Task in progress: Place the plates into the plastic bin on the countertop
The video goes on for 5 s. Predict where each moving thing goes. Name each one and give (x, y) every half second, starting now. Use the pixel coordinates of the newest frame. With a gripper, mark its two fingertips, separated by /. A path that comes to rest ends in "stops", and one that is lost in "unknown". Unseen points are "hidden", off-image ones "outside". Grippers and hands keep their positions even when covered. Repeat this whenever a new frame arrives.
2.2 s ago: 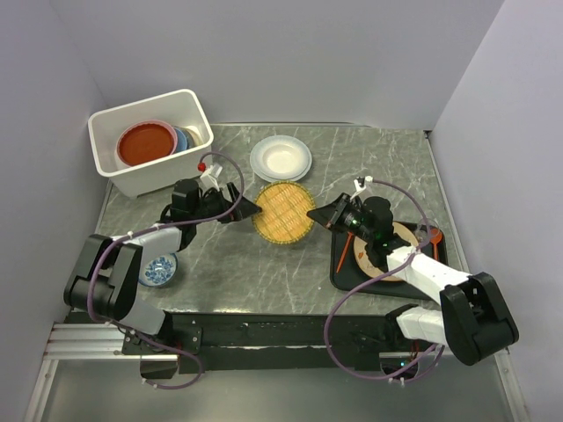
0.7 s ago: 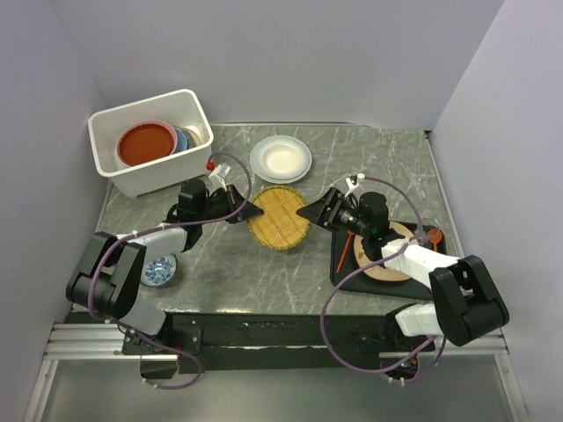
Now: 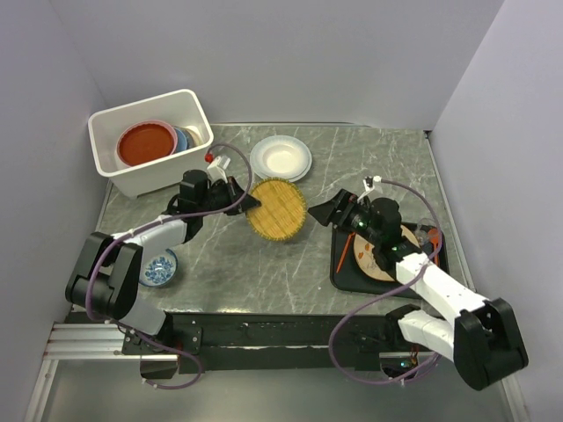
yellow woven bamboo plate: (276, 208) (258, 188) (241, 170) (229, 158) (215, 149) (200, 139) (184, 135) (165, 137) (155, 135) (153, 137) (153, 141)
robot's left gripper: (260, 203)/(260, 203) (245, 185)/(246, 185) (221, 167)/(221, 166) (213, 157)/(213, 157) (194, 149)/(194, 148) (182, 143)/(183, 142) (167, 140)/(167, 140) (149, 143)/(149, 143) (140, 140)/(140, 140) (136, 142)/(136, 140) (132, 151)/(137, 129)
robot's right gripper: (310, 209)/(327, 215) (314, 215)/(335, 221) (306, 216)/(328, 222) (312, 215)/(335, 221) (309, 221)/(333, 227) stops

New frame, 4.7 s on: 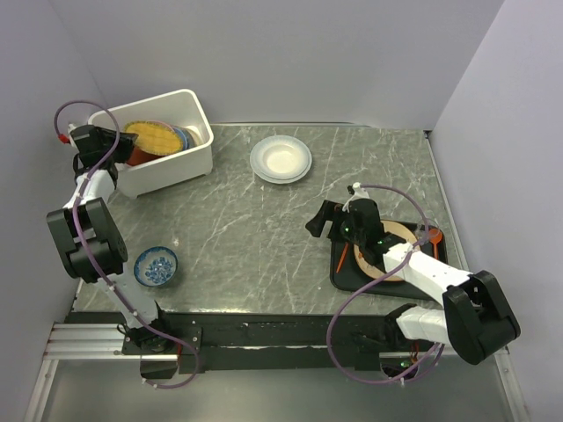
robot's left gripper: (134, 142)/(135, 134) (128, 150)/(134, 126) (129, 128)/(140, 104) (193, 131)/(212, 116) (232, 151)/(252, 140) (251, 160)/(267, 150) (257, 170)/(273, 160) (260, 171)/(275, 161) (262, 170)/(273, 162) stops
robot's right gripper: (307, 225)/(330, 230) (306, 222)/(330, 227) (305, 217)/(328, 222) (298, 208)/(321, 213) (297, 209)/(319, 215) (302, 213)/(325, 219) (303, 213)/(326, 219) (304, 213)/(327, 219) (305, 214)/(328, 220) (311, 199)/(331, 208) (313, 178)/(328, 191)

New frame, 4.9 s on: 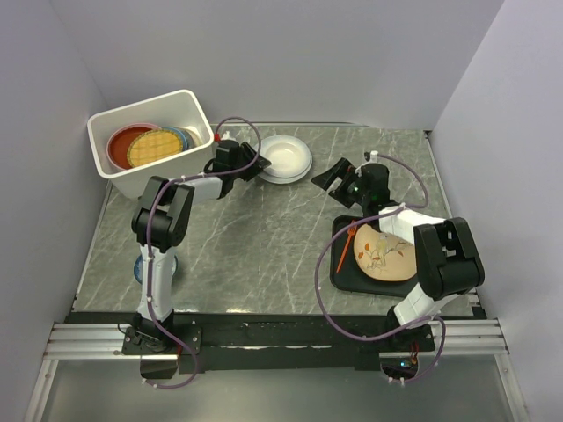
robot's left gripper: (263, 169)/(270, 163) (266, 167)/(266, 167) (267, 168)/(267, 168) (267, 173)/(267, 173) (267, 174)/(267, 174) (271, 179)/(271, 179) (278, 179)/(278, 179) (272, 176)/(279, 170) (266, 180)/(276, 172) (267, 173)/(276, 165) (266, 167)/(276, 157)
robot's right gripper: (313, 179)/(329, 192) (311, 178)/(326, 190) (315, 178)/(329, 191) (314, 180)/(328, 193) (312, 180)/(325, 193) (307, 182)/(316, 195) (298, 185)/(305, 198) (297, 177)/(304, 190) (299, 182)/(307, 194) (307, 182)/(315, 195) (310, 181)/(318, 194)

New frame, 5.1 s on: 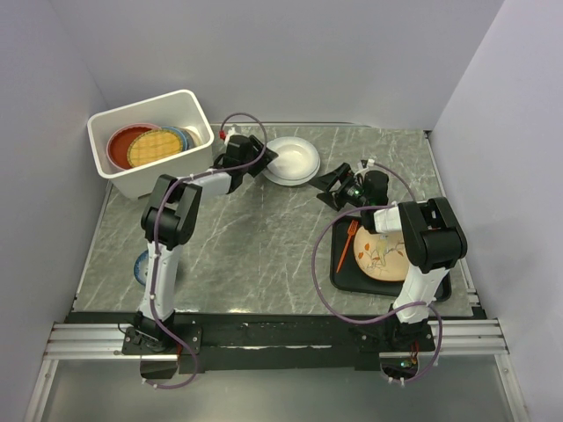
white plate: (290, 158) (291, 158) (292, 159) (293, 160) (294, 165) (292, 167) (289, 170) (287, 173) (280, 170) (261, 162) (241, 157)
robot's left gripper: (266, 165)/(276, 155) (268, 160)/(276, 152) (271, 159)/(272, 158) (271, 161)/(271, 161) (271, 163)/(271, 163) (272, 161)/(272, 161) (267, 162)/(268, 162) (264, 164)/(264, 163) (260, 162)/(260, 162) (238, 152)/(238, 152) (216, 149)/(217, 149)
robot's right gripper: (310, 181)/(318, 194) (312, 178)/(320, 191) (314, 176)/(321, 190) (314, 176)/(321, 190) (314, 178)/(322, 192) (315, 179)/(323, 192) (315, 180)/(323, 194) (314, 183)/(320, 196) (309, 184)/(316, 197) (308, 188)/(314, 201) (304, 192)/(312, 204)

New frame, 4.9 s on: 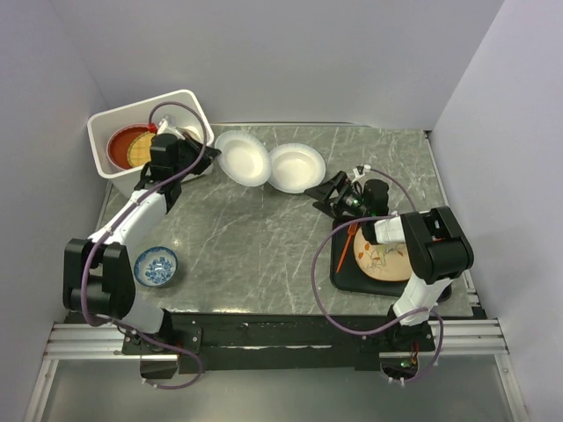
white plate: (243, 158) (231, 154) (216, 150) (201, 144) (187, 138) (178, 134) (168, 130) (161, 130) (157, 133) (154, 139) (154, 144)
robot's left gripper: (219, 151)/(219, 151) (204, 147)/(205, 147) (188, 146)/(188, 146) (171, 139)/(171, 139) (158, 138)/(158, 138) (150, 135)/(150, 135) (141, 134)/(141, 134) (135, 131)/(135, 131) (131, 138)/(131, 137) (129, 144)/(129, 144) (130, 150)/(130, 148)
robot's right gripper: (305, 191)/(313, 203) (299, 197)/(310, 209) (300, 197)/(311, 208) (301, 200)/(313, 210) (301, 202)/(313, 212) (298, 205)/(311, 215) (296, 208)/(309, 218) (294, 210)/(307, 221) stops

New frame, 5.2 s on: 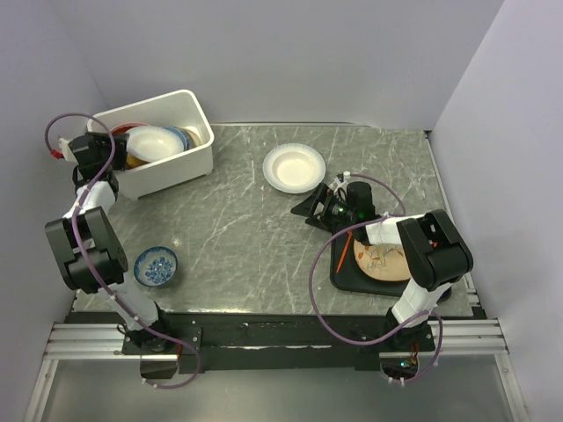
robot's left gripper: (125, 150)/(126, 134) (115, 145)/(117, 119) (128, 103)/(139, 80) (188, 119)/(205, 104) (224, 137)/(244, 126) (252, 161)/(271, 152) (265, 190)/(282, 182) (271, 196)/(284, 186) (277, 192)/(285, 183) (281, 187)/(284, 183) (285, 182)/(285, 182)
robot's right gripper: (292, 210)/(305, 220) (291, 210)/(305, 220) (289, 212)/(303, 222) (295, 211)/(310, 220) (305, 216)/(322, 225) (310, 220)/(328, 229) stops

